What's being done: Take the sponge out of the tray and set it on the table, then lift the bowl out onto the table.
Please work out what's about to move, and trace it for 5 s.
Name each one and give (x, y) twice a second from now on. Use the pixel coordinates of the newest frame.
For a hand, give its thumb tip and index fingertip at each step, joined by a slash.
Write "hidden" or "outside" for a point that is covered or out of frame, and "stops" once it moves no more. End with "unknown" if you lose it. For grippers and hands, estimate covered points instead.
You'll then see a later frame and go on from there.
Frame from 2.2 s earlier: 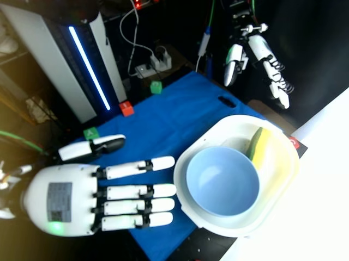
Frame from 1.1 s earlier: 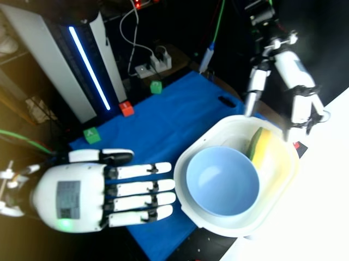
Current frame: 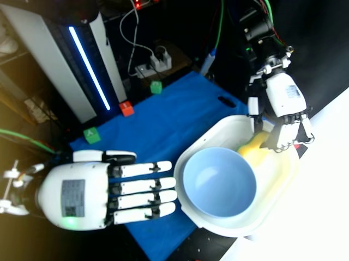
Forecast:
yellow and green sponge: (255, 151) (257, 135) (233, 106) (202, 94) (181, 95) (187, 103) stops
left hand: (135, 157)/(171, 165) (137, 156)/(171, 163) (137, 155)/(170, 163) (136, 155)/(169, 163) (136, 154)/(169, 163) (136, 155)/(168, 164) (142, 150)/(180, 158) (160, 139)/(213, 146) (176, 152)/(225, 166) (183, 154)/(227, 168) (189, 156)/(225, 166)
right hand: (256, 133)/(267, 146) (260, 117)/(270, 128) (238, 88)/(243, 97) (211, 79)/(211, 87) (193, 84)/(190, 91) (196, 89)/(204, 109) (205, 88)/(234, 108) (222, 88)/(265, 100) (222, 89)/(269, 102) (219, 89)/(267, 103) (219, 90)/(265, 103)

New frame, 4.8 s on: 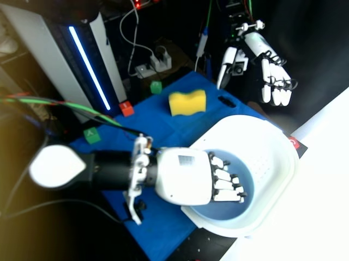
light blue bowl: (216, 184) (228, 191) (227, 187) (226, 182) (214, 169) (190, 150) (184, 156) (184, 156) (184, 156) (186, 158) (188, 162)
white perforated tray: (237, 176) (239, 178) (237, 179) (235, 180) (232, 180) (226, 177) (212, 169) stops
left hand: (184, 156)/(227, 166) (195, 157)/(221, 166) (199, 149)/(222, 157) (202, 141)/(222, 148) (197, 130)/(215, 135) (178, 113)/(195, 115) (157, 100)/(171, 96) (153, 107)/(171, 116) (157, 115)/(188, 131) (163, 126)/(190, 143) (168, 137)/(189, 153)
right hand: (219, 89)/(267, 102) (218, 91)/(262, 104) (218, 90)/(262, 104) (219, 90)/(262, 103) (219, 89)/(261, 102) (218, 87)/(261, 101) (218, 85)/(260, 97) (218, 84)/(260, 96) (218, 83)/(260, 96) (216, 84)/(259, 97) (215, 84)/(257, 98)

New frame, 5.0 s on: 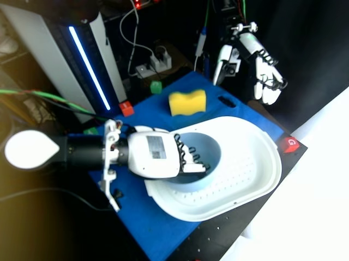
light blue bowl: (188, 162) (190, 163) (197, 169) (197, 169) (202, 170) (201, 178) (196, 174) (181, 142) (157, 119) (144, 125) (139, 126)
white perforated tray: (213, 169) (213, 169) (213, 169) (213, 169) (214, 168) (212, 170) (210, 171) (210, 171) (212, 172) (221, 178) (226, 182)
left hand: (168, 137)/(189, 153) (167, 136)/(195, 152) (160, 135)/(201, 147) (170, 150)/(200, 166) (176, 150)/(196, 159) (180, 150)/(195, 155) (176, 139)/(191, 145) (161, 110)/(179, 115) (141, 93)/(157, 98) (128, 100)/(141, 105) (121, 98)/(149, 102)

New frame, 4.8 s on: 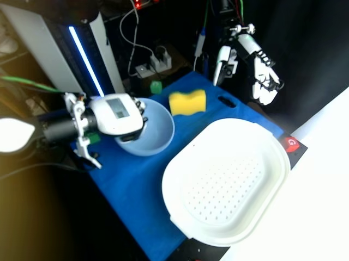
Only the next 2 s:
light blue bowl: (143, 127) (133, 125) (139, 123) (139, 124) (139, 126)
left hand: (125, 103)/(143, 108) (114, 89)/(158, 93) (98, 91)/(149, 97) (82, 89)/(115, 106) (65, 86)/(82, 115)
right hand: (215, 85)/(255, 98) (215, 85)/(255, 98) (212, 76)/(251, 86) (227, 59)/(265, 67) (242, 43)/(279, 47)

